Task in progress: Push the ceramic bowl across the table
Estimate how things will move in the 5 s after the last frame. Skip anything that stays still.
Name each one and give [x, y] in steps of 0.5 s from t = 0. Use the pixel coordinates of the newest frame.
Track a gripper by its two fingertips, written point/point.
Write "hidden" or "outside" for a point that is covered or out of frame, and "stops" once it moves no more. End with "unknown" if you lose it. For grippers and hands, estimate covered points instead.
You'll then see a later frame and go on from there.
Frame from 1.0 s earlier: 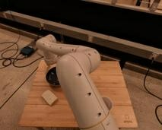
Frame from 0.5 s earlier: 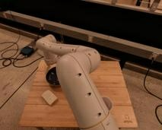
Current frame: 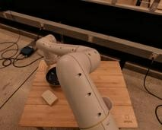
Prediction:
dark ceramic bowl: [58, 76] [58, 76] [58, 76] [58, 76] [58, 76] [58, 76] [58, 76] [58, 76] [58, 76] [56, 77] [52, 79]
robot's right gripper: [61, 68]/[47, 75] [61, 68]/[47, 75] [61, 68]/[47, 75] [60, 69]/[47, 76] [59, 74]/[46, 82] [61, 76]/[47, 84] [59, 78]/[45, 86] [53, 80]/[38, 88] [50, 83]/[36, 91] [46, 84]/[32, 93] [42, 88]/[26, 96]

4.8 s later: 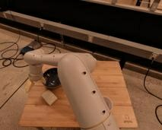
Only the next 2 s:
dark ceramic bowl: [54, 78] [50, 80] [48, 82] [47, 83] [46, 84]
beige rectangular sponge: [49, 98] [49, 98] [49, 100] [49, 101] [49, 102]
robot's right gripper: [43, 86]/[28, 95] [39, 90]/[24, 98] [37, 94]/[21, 103] [36, 99]/[17, 109] [35, 102]/[15, 112]

